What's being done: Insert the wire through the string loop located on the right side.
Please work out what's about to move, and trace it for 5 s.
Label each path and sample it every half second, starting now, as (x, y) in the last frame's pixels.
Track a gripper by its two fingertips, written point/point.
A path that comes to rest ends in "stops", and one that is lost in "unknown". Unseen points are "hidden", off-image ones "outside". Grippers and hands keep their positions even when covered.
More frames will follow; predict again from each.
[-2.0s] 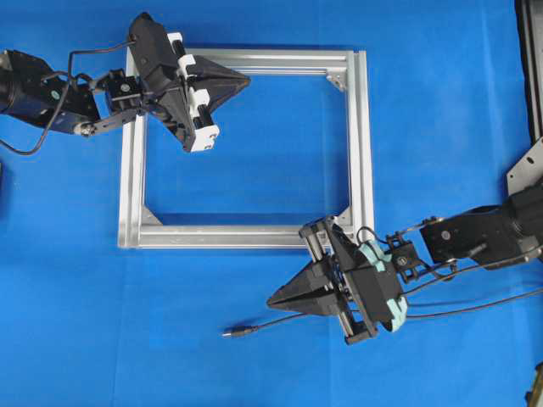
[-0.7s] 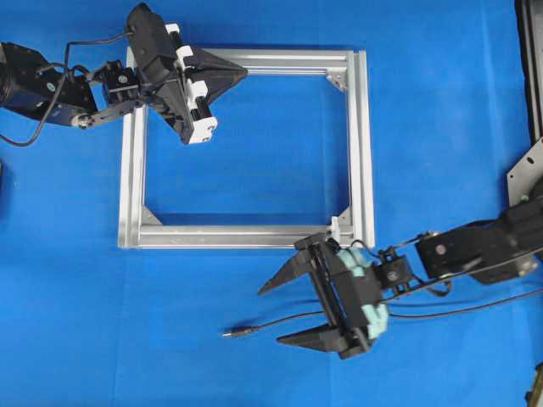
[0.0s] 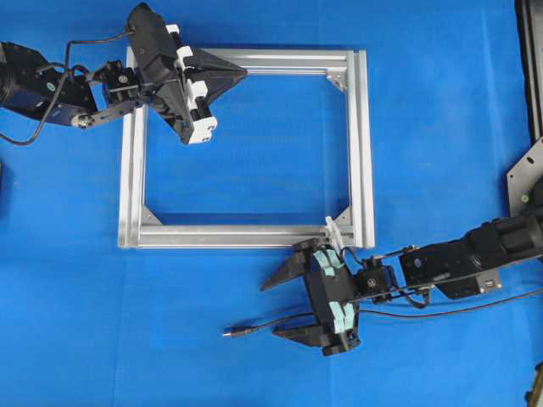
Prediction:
black wire with plug: (384, 314) (384, 311) (384, 313) (384, 315) (384, 315) (384, 315) (385, 314) (413, 303) (444, 275) (447, 248) (445, 224)
robot's left gripper: (244, 75)/(246, 79) (244, 76)/(245, 80) (244, 77)/(245, 80) (243, 77)/(245, 81) (244, 77)/(245, 81) (244, 78)/(245, 82) (244, 80)/(246, 84) (245, 83)/(246, 87) (246, 86)/(247, 90) (247, 89)/(248, 92) (248, 92)/(249, 96)
robot's right gripper: (271, 335)/(262, 289) (265, 330)/(264, 329) (265, 331)/(265, 329) (271, 333)/(270, 332) (271, 333)/(270, 332) (271, 333)/(270, 331) (271, 333)/(271, 332) (326, 323)/(326, 322) (400, 289)/(399, 287) (400, 281)/(400, 279) (397, 229)/(397, 228)

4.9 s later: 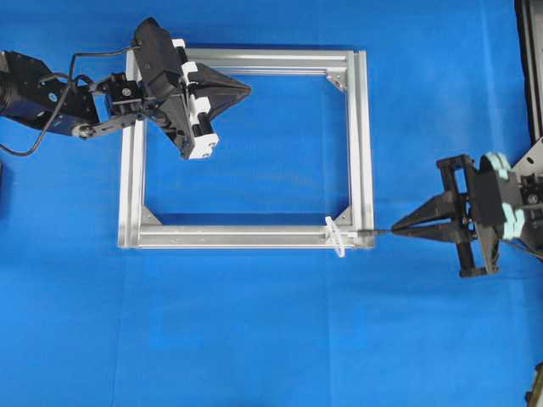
black wire with plug: (445, 224) (445, 221) (445, 220) (445, 220) (445, 220) (445, 220) (436, 228) (427, 236) (419, 242) stops
robot's left gripper: (248, 92)/(249, 96) (248, 93)/(249, 97) (248, 93)/(249, 97) (248, 93)/(249, 97) (248, 93)/(249, 97) (248, 93)/(249, 97) (248, 93)/(249, 97) (248, 93)/(249, 97) (249, 96)/(250, 100) (253, 150)/(253, 154) (239, 253)/(238, 257)
robot's right gripper: (397, 232)/(397, 231) (397, 227)/(397, 225) (397, 227)/(397, 226) (397, 227)/(397, 225) (397, 227)/(397, 225) (397, 227)/(397, 226) (386, 229)/(386, 227) (348, 242)/(348, 241) (339, 244)/(339, 243) stops

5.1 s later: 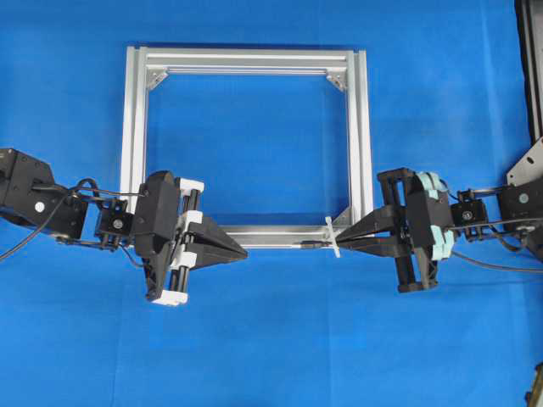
robot's left gripper: (241, 253)/(240, 257) (292, 243)/(292, 247) (314, 244)/(314, 248) (315, 227)/(314, 257) (316, 216)/(314, 275) (313, 222)/(312, 277) (313, 222)/(312, 277) (313, 223)/(312, 278) (309, 247)/(309, 255) stops
robot's right gripper: (339, 244)/(339, 243) (339, 244)/(339, 243) (339, 244)/(338, 243) (339, 245)/(339, 243) (339, 244)/(338, 243) (339, 244)/(338, 243) (339, 244)/(339, 243) (339, 244)/(339, 243) (339, 244)/(338, 243) (339, 245)/(338, 232) (341, 263)/(336, 207)

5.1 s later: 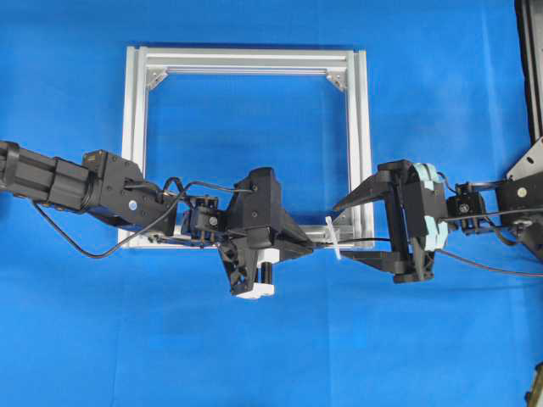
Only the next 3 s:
black wire with plug: (419, 245) (399, 252) (364, 257) (338, 251) (319, 248) (323, 246) (336, 244)
robot's left gripper: (309, 247)/(309, 255) (270, 246)/(270, 254) (203, 233)/(202, 241) (145, 224)/(144, 232) (102, 221)/(100, 230) (97, 202)/(86, 252) (96, 204)/(85, 250)

